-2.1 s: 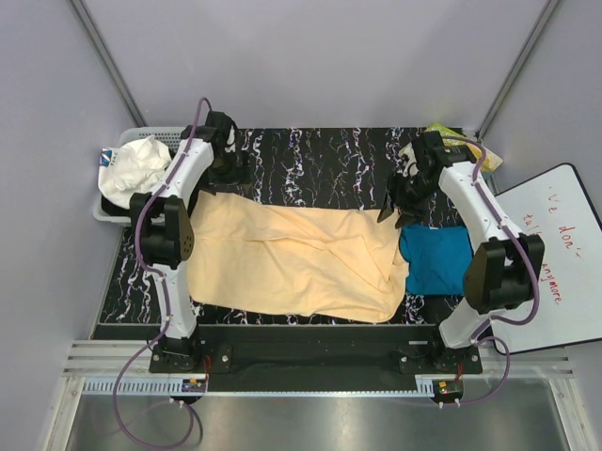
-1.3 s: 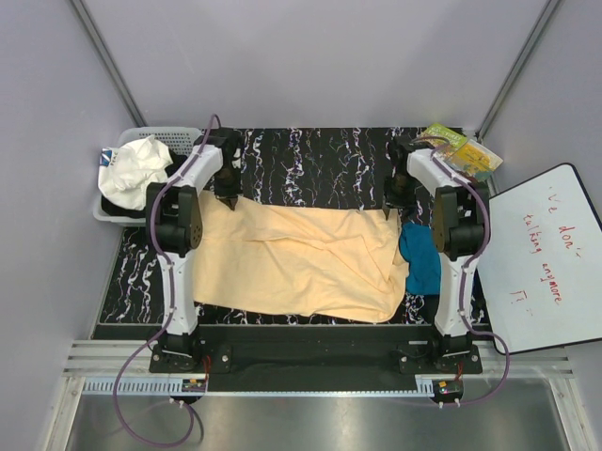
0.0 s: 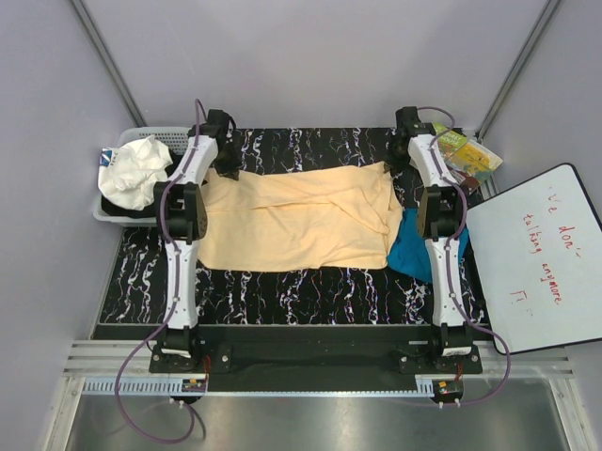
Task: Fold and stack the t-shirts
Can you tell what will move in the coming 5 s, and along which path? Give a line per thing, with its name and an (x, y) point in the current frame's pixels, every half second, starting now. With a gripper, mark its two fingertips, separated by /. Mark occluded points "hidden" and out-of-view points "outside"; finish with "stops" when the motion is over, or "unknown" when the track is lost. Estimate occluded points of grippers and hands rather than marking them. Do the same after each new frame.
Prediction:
blue t-shirt: (428, 247) (428, 247) (428, 249) (432, 255) (435, 267) stops
robot's left gripper: (238, 178)/(238, 178) (257, 169)/(257, 169) (259, 182)/(259, 182) (259, 183)/(259, 183) (259, 177)/(259, 177) (257, 181)/(257, 181) (253, 184)/(257, 184) (250, 187)/(260, 186) stops
robot's right gripper: (386, 173)/(388, 174) (407, 183)/(407, 183) (411, 229)/(411, 229) (420, 252)/(420, 252) (426, 254)/(426, 254) (398, 195)/(400, 196) (367, 191)/(372, 192) (365, 208)/(370, 209) (365, 213)/(369, 214) (364, 218)/(364, 218) (358, 224)/(358, 224)

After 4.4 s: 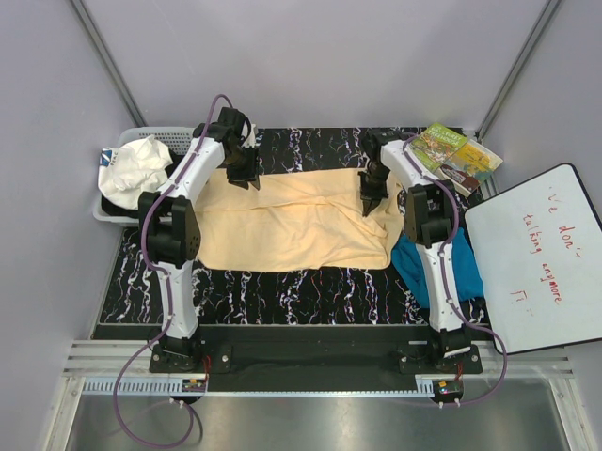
robot's right gripper: (365, 216)/(365, 216) (360, 222)/(360, 222) (352, 239)/(357, 240) (350, 216)/(355, 216) (356, 217)/(362, 217) (357, 224)/(357, 224) (351, 217)/(351, 217) (352, 219)/(367, 221) (352, 209)/(363, 212) (351, 219)/(358, 222) (351, 223)/(351, 223)

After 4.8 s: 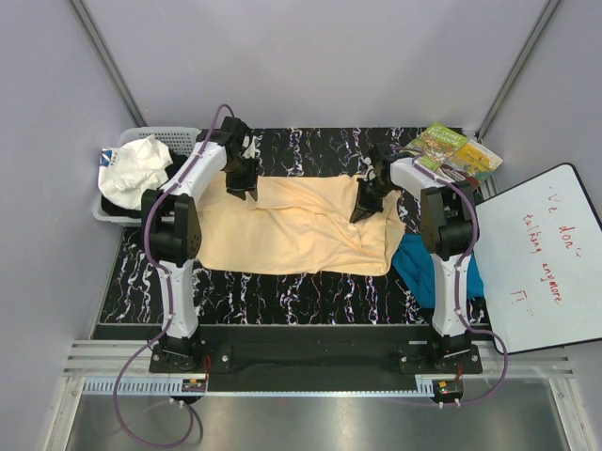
peach t-shirt: (295, 224) (295, 224) (295, 224) (296, 221) (296, 215) (302, 199) (306, 192) stops
robot's left gripper: (246, 199)/(256, 198) (246, 199)/(256, 198) (241, 199)/(261, 199) (250, 199)/(250, 199) (246, 201)/(246, 201) (249, 171)/(250, 171) (232, 167)/(261, 160) (220, 240)/(248, 231) (215, 243)/(242, 232) stops
robot's right gripper: (352, 222)/(352, 222) (344, 224)/(344, 224) (336, 232)/(342, 233) (356, 209)/(356, 209) (359, 199)/(359, 199) (369, 172)/(369, 172) (373, 176)/(383, 177) (371, 243)/(380, 243) (368, 234)/(376, 232) (361, 229)/(373, 226) (361, 227)/(361, 227)

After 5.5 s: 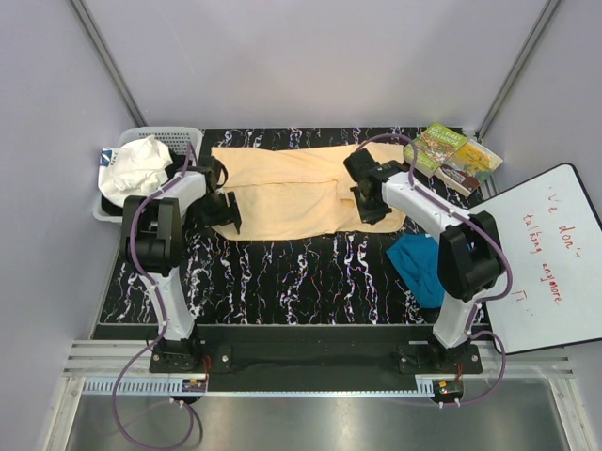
robot's right gripper: (373, 223)/(373, 223) (362, 231)/(362, 231) (354, 220)/(354, 220) (353, 221)/(353, 221) (359, 222)/(359, 222) (361, 230)/(361, 230) (360, 230)/(360, 230) (370, 244)/(370, 244) (376, 245)/(376, 245) (362, 225)/(362, 225) (362, 223)/(362, 223)

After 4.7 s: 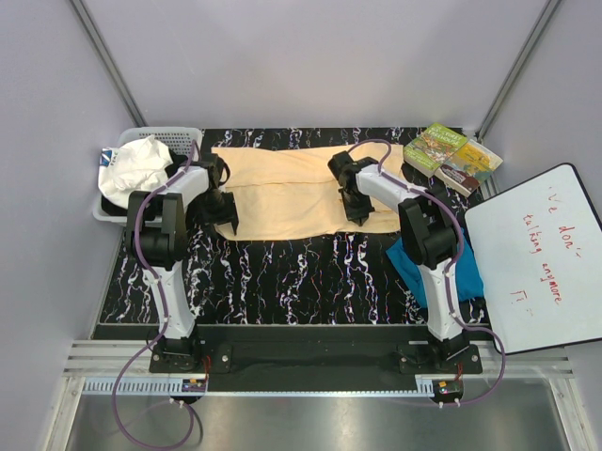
robot's right gripper: (362, 224)/(362, 224) (363, 222)/(363, 222) (364, 217)/(368, 217) (360, 232)/(372, 229) (355, 230)/(364, 228) (362, 232)/(362, 232) (375, 210)/(375, 210) (403, 222)/(403, 222) (387, 230)/(406, 228) (348, 256)/(366, 252) (344, 255)/(360, 249)

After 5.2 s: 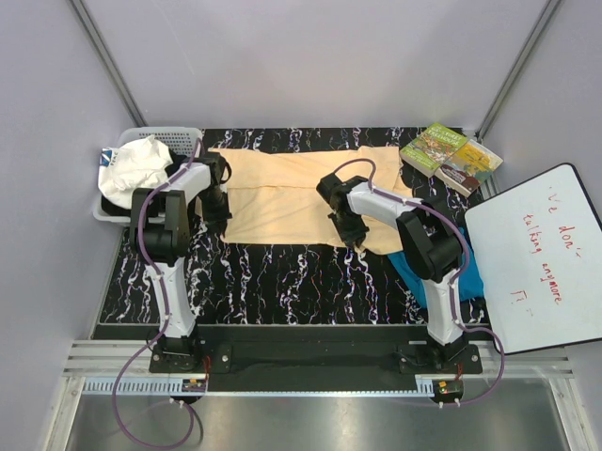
peach t-shirt: (309, 198) (309, 198) (309, 190) (309, 186) (309, 184) (309, 182) (309, 183) (309, 184) (308, 183) (305, 182) (296, 190)
robot's left gripper: (224, 236)/(224, 236) (223, 237)/(223, 237) (220, 204)/(220, 204) (231, 196)/(231, 196) (212, 198)/(240, 195) (209, 205)/(238, 203) (208, 206)/(237, 205) (211, 206)/(235, 205) (223, 206)/(224, 206) (231, 219)/(231, 219) (263, 248)/(268, 249)
robot's right gripper: (355, 248)/(358, 247) (367, 245)/(367, 245) (369, 224)/(369, 224) (372, 192)/(372, 192) (368, 173)/(368, 173) (365, 160)/(379, 152) (373, 171)/(401, 165) (368, 177)/(368, 177) (367, 197)/(367, 197) (366, 182)/(366, 182) (355, 164)/(360, 164)

